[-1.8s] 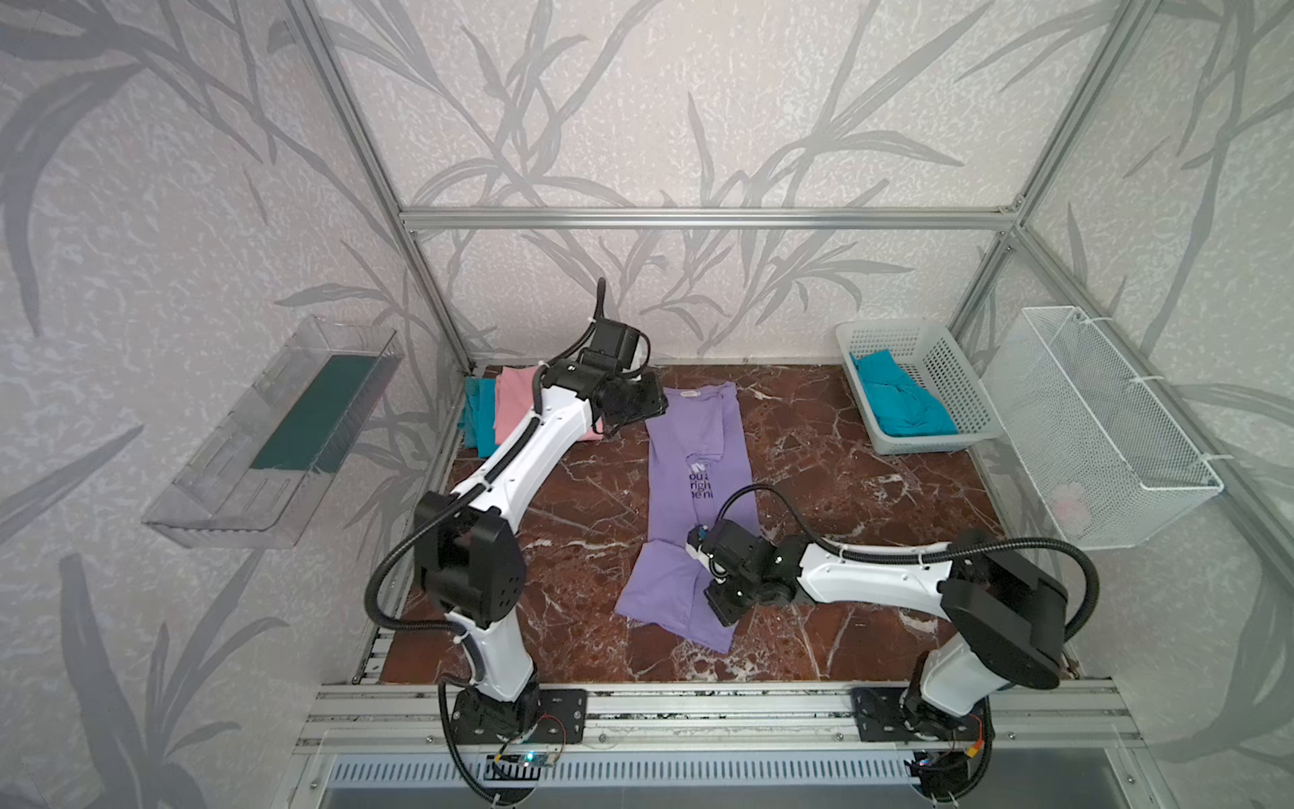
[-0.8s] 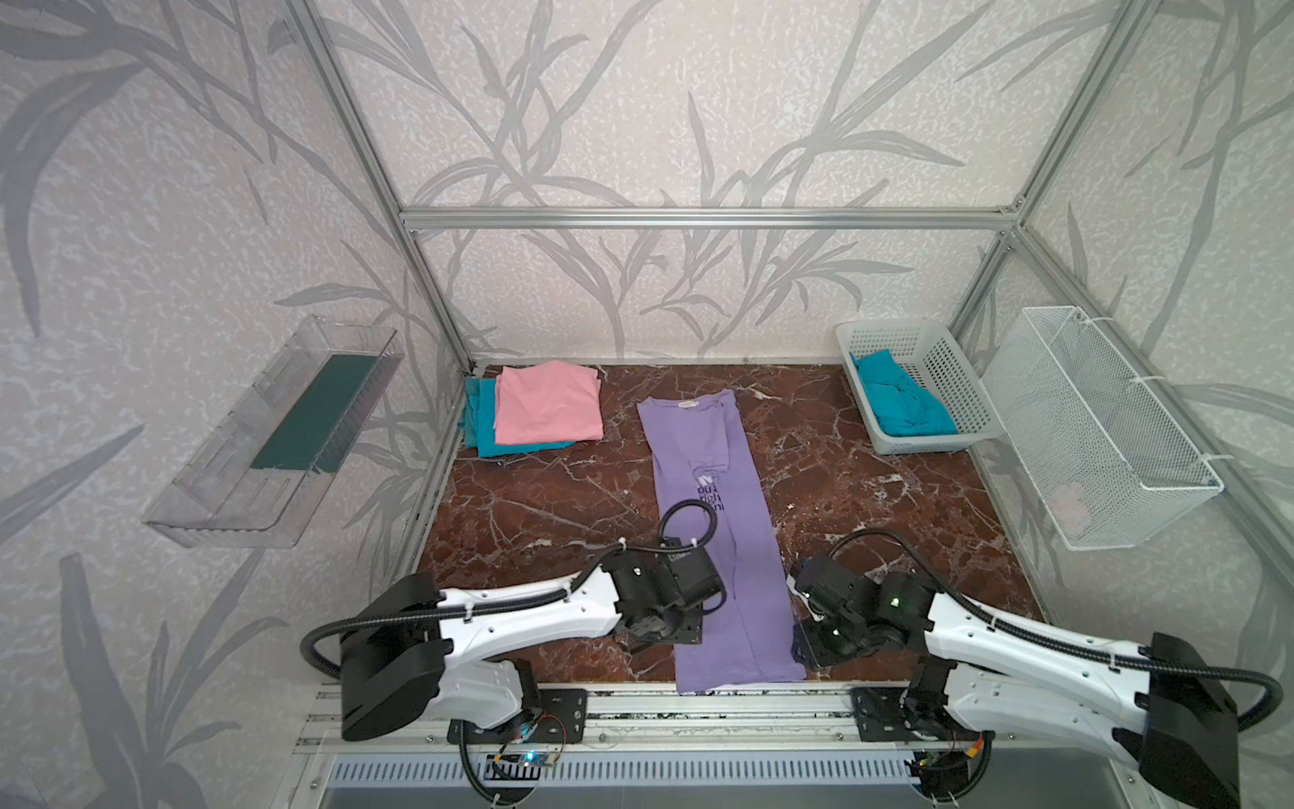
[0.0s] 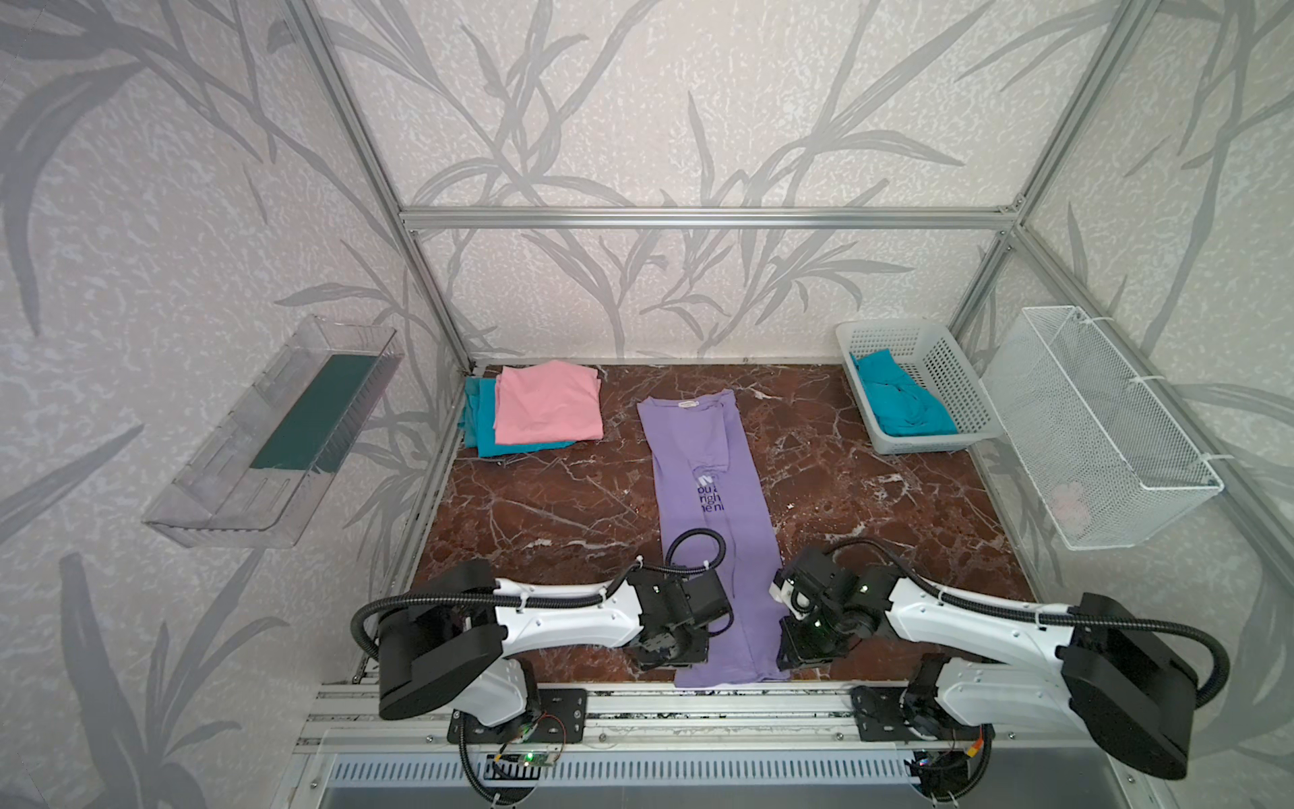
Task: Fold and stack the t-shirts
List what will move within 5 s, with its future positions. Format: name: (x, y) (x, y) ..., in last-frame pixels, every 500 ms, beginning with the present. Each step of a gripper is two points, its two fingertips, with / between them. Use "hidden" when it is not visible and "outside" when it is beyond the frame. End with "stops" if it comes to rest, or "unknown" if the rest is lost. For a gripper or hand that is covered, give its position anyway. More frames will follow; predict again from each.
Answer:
purple t-shirt: (718, 542) (710, 518) (704, 480) (704, 473) (704, 471) (704, 471) (701, 468) stops
robot's left gripper: (686, 657)/(687, 657) (691, 607)/(691, 607) (670, 506)/(670, 506) (673, 481)/(673, 481) (629, 460)/(641, 448) (702, 499)/(714, 495) (697, 470)/(708, 466) (676, 473)/(690, 468) (650, 516)/(670, 509) (657, 510)/(675, 503) (668, 504)/(668, 504)
robot's right gripper: (778, 667)/(785, 666) (775, 602)/(776, 602) (751, 496)/(751, 496) (740, 462)/(741, 463) (749, 441)/(759, 448) (722, 485)/(723, 486) (700, 442)/(700, 442) (719, 442)/(719, 442) (751, 484)/(759, 486) (744, 494)/(755, 497) (748, 492)/(749, 493)

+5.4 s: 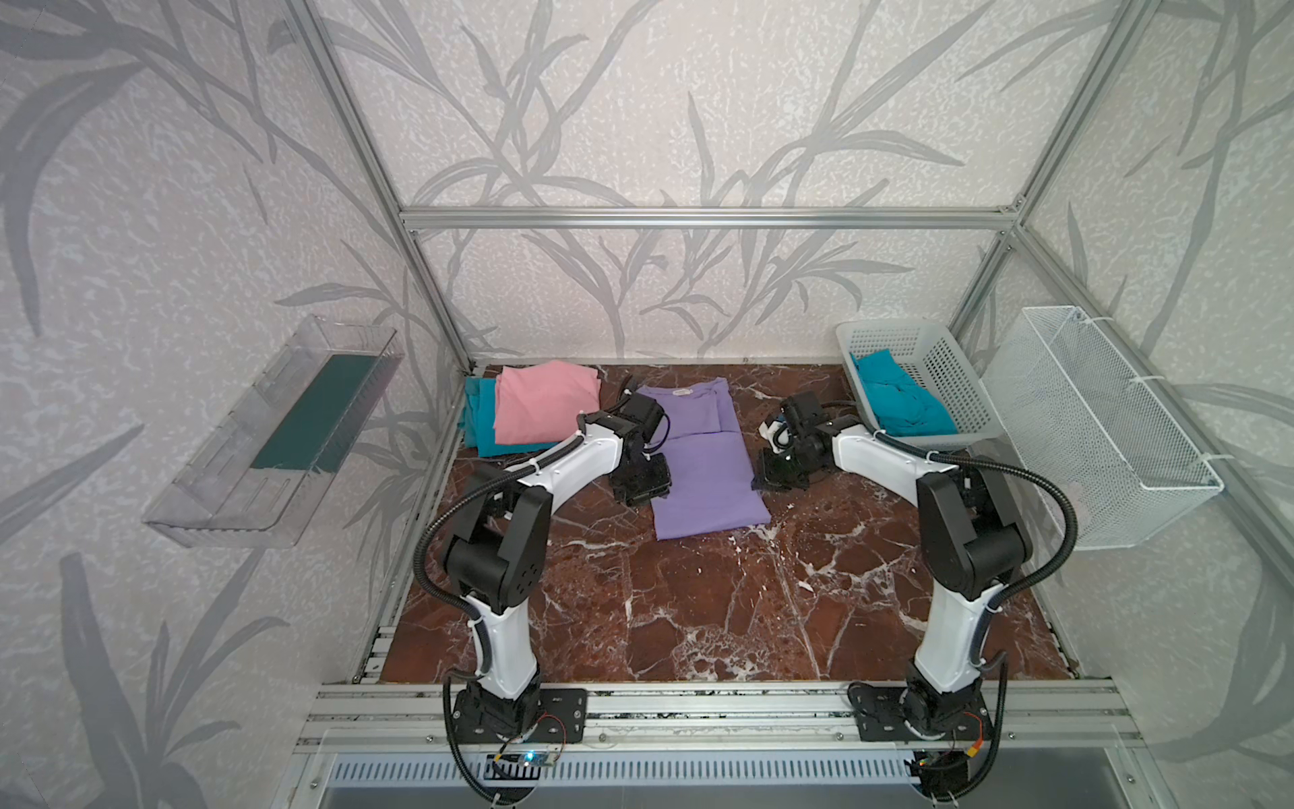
robot's left gripper: (649, 501)/(665, 495) (652, 505)/(671, 498) (660, 510)/(666, 508) (669, 503)/(669, 503) (660, 534)/(666, 532) (663, 543)/(668, 541) (664, 536)/(678, 530) (671, 547)/(682, 543) (662, 563)/(668, 560) (632, 577)/(645, 572) (633, 572)/(652, 565)
robot's right gripper: (753, 486)/(753, 486) (753, 488)/(754, 488) (753, 488)/(754, 488) (754, 487)/(754, 487) (765, 509)/(765, 509) (762, 523)/(775, 525) (754, 477)/(770, 479) (748, 466)/(749, 467) (740, 458)/(744, 458) (727, 451)/(728, 451) (734, 444)/(750, 445)

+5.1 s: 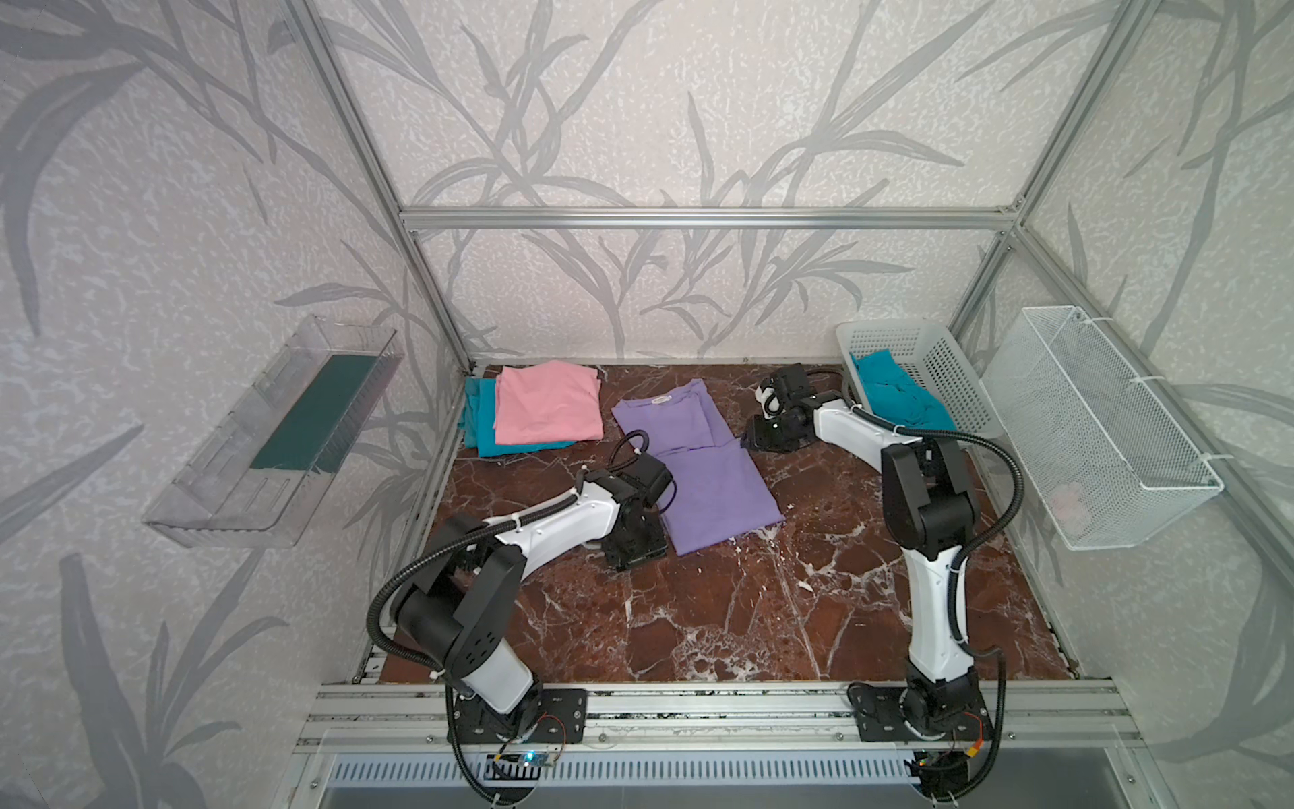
purple t-shirt: (696, 465) (700, 467) (704, 483) (707, 501) stops
robot's left gripper: (638, 566)/(658, 559) (680, 534)/(699, 528) (671, 554)/(690, 547) (631, 555)/(654, 549) (647, 505)/(670, 501) (655, 498)/(677, 493) (654, 497)/(676, 491) (648, 500)/(671, 495) (647, 494)/(670, 488) (673, 494)/(697, 489) (645, 579)/(671, 574)
robot's right gripper: (739, 444)/(758, 445) (768, 496)/(768, 496) (764, 552)/(765, 552) (781, 537)/(795, 535) (755, 491)/(769, 492) (739, 488)/(753, 488) (735, 492)/(735, 492) (724, 469)/(724, 469) (731, 477)/(741, 478) (738, 468)/(756, 470) (771, 568)/(794, 568)

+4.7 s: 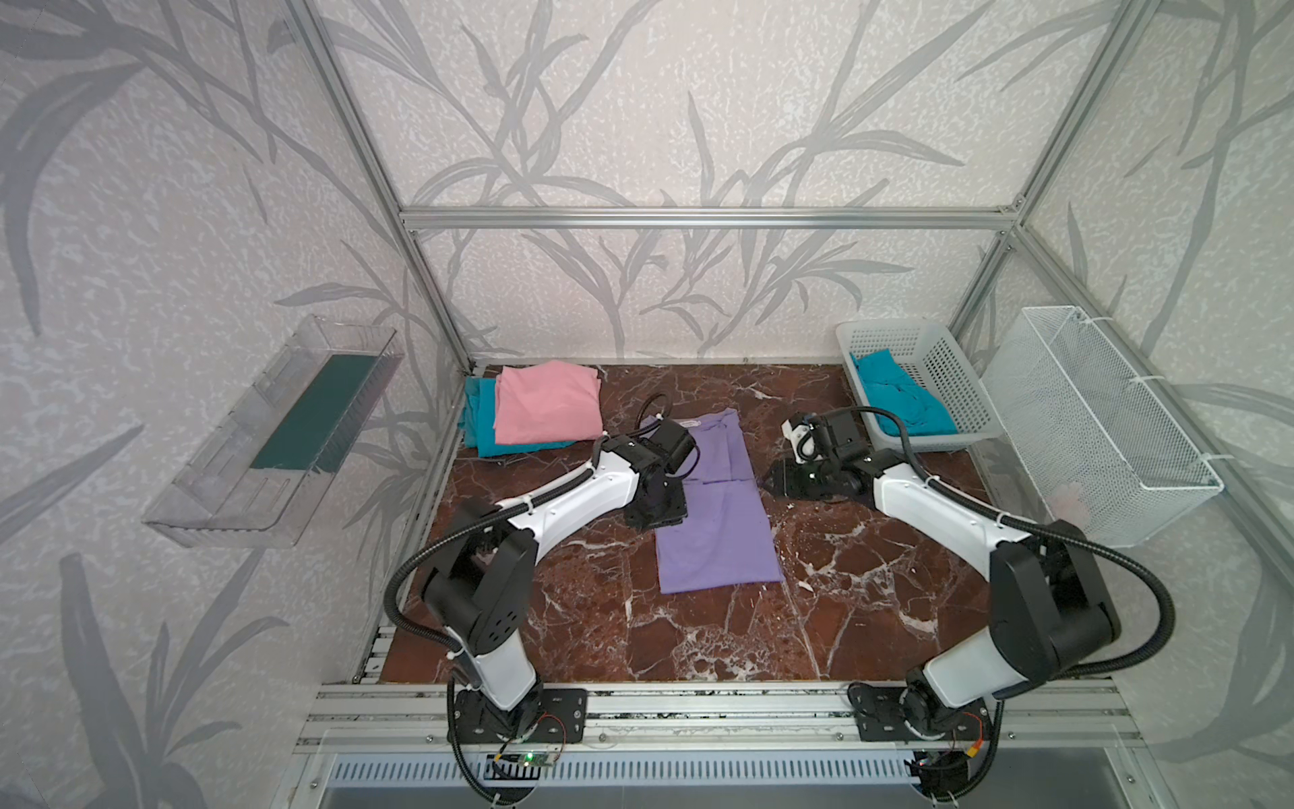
robot's left gripper: (658, 523)/(675, 520) (643, 597)/(670, 590) (671, 592)/(675, 590) (667, 577)/(667, 577) (673, 498)/(673, 498) (657, 472)/(657, 472) (658, 475)/(669, 468) (659, 450)/(672, 444) (655, 506)/(668, 500) (650, 501)/(662, 495) (649, 498)/(661, 492)
robot's right gripper: (759, 484)/(779, 485) (771, 576)/(796, 578) (777, 578)/(778, 579) (777, 564)/(778, 564) (773, 500)/(773, 500) (763, 479)/(764, 479) (756, 459)/(767, 465) (758, 439)/(760, 439) (743, 480)/(743, 481) (734, 459)/(735, 459) (736, 522)/(737, 522)

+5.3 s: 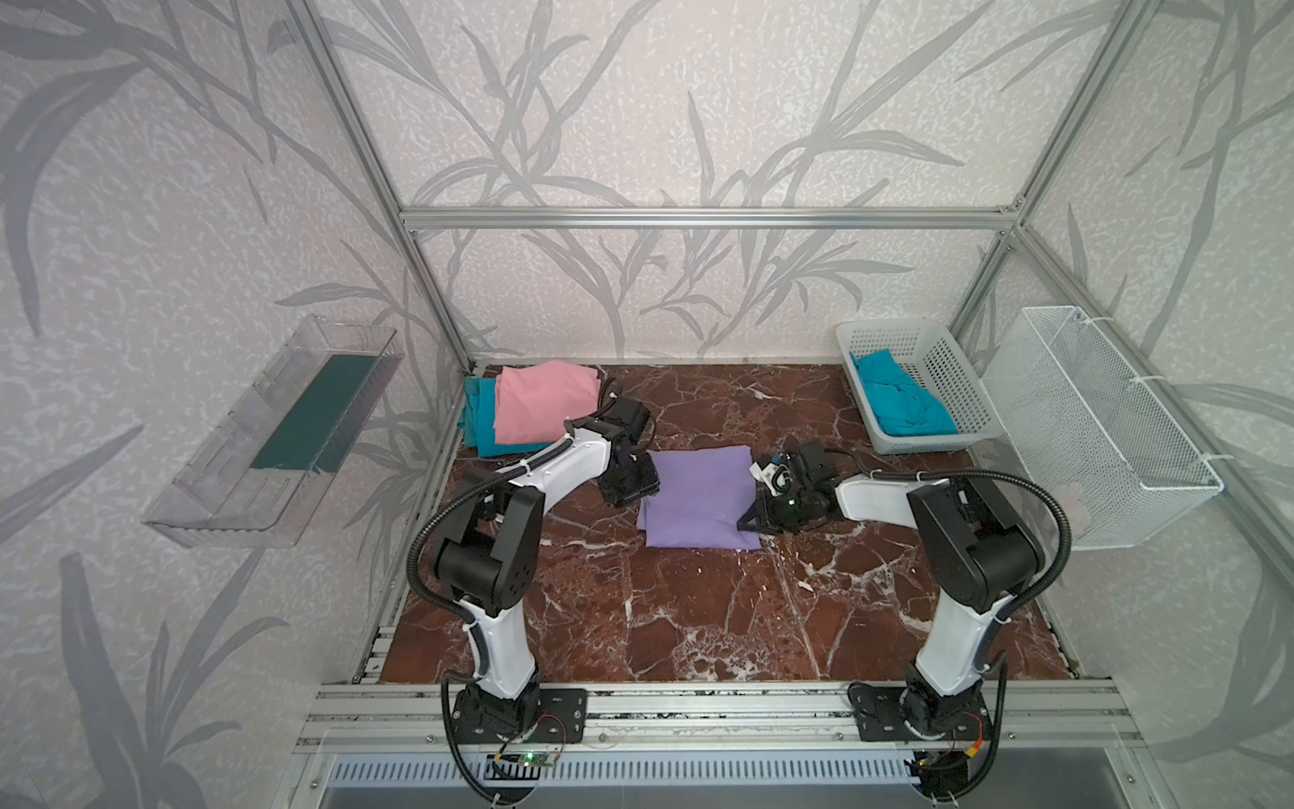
purple t-shirt: (700, 498) (700, 498) (700, 489) (641, 429) (594, 404) (570, 402) (553, 404) stops
robot's left gripper: (635, 501)/(654, 493) (644, 504)/(664, 494) (658, 479)/(658, 479) (622, 391)/(622, 391) (572, 371)/(572, 371) (539, 360)/(540, 360) (499, 363)/(524, 357) (542, 368)/(565, 364) (578, 447)/(600, 442) (590, 495)/(612, 487) (515, 486)/(568, 477)
robot's right gripper: (738, 526)/(738, 526) (740, 509)/(741, 509) (745, 510)/(745, 510) (748, 509)/(748, 509) (746, 517)/(747, 517) (744, 517)/(745, 517) (744, 516)/(744, 517) (746, 507)/(747, 507) (823, 431)/(834, 435) (839, 409)/(875, 417) (824, 448)/(868, 448)

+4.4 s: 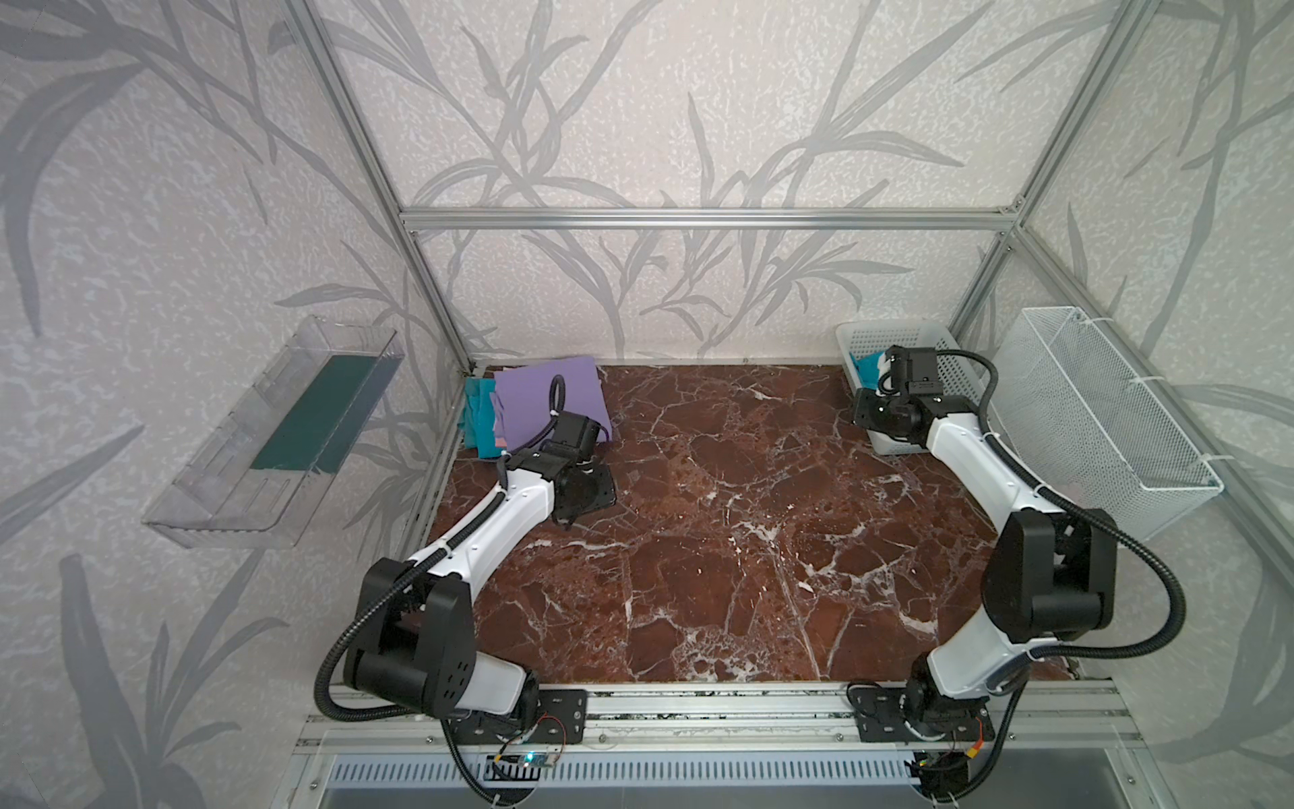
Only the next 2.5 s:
robot's left gripper: (590, 500)/(610, 494) (528, 460)/(581, 451) (511, 494)/(563, 486) (507, 477)/(558, 469) (493, 476)/(542, 463) (498, 477)/(546, 466)
robot's right gripper: (848, 408)/(870, 413) (822, 435)/(865, 436) (828, 479)/(877, 471) (830, 485)/(879, 479) (831, 472)/(878, 466) (824, 472)/(870, 464)

